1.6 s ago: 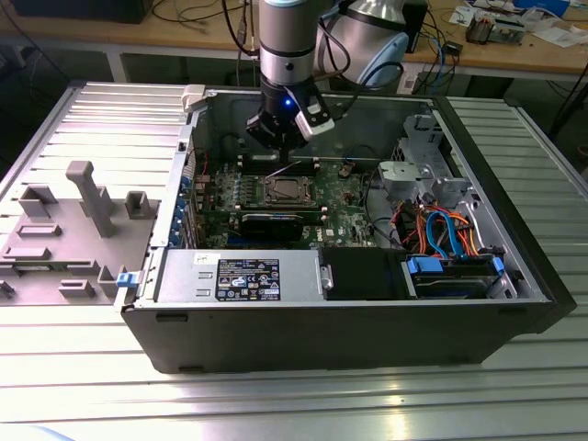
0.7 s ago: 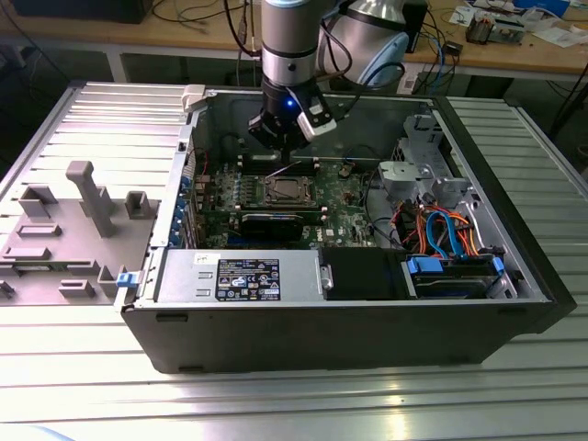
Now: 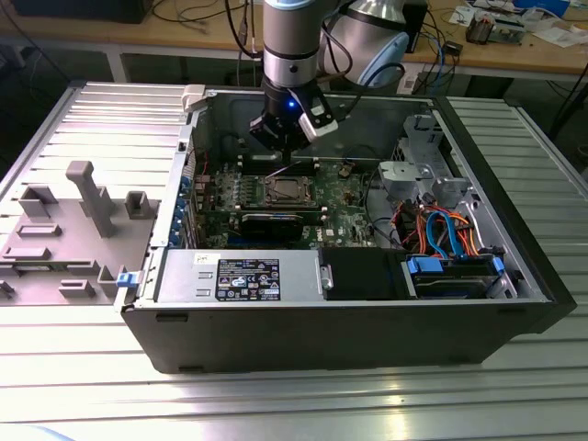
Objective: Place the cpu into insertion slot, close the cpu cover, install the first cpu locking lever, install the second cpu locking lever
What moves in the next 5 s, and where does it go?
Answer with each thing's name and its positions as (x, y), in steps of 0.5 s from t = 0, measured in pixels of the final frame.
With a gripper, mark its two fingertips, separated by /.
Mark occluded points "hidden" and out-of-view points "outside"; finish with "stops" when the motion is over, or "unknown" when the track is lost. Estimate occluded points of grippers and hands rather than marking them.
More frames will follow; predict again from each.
gripper: (286, 164)/(286, 164) (287, 165)/(286, 165) (288, 165)/(287, 165) (289, 166)/(289, 166) (291, 167)/(290, 167) (291, 167)/(291, 167) (294, 168)/(294, 168) (294, 170)/(294, 170) stops

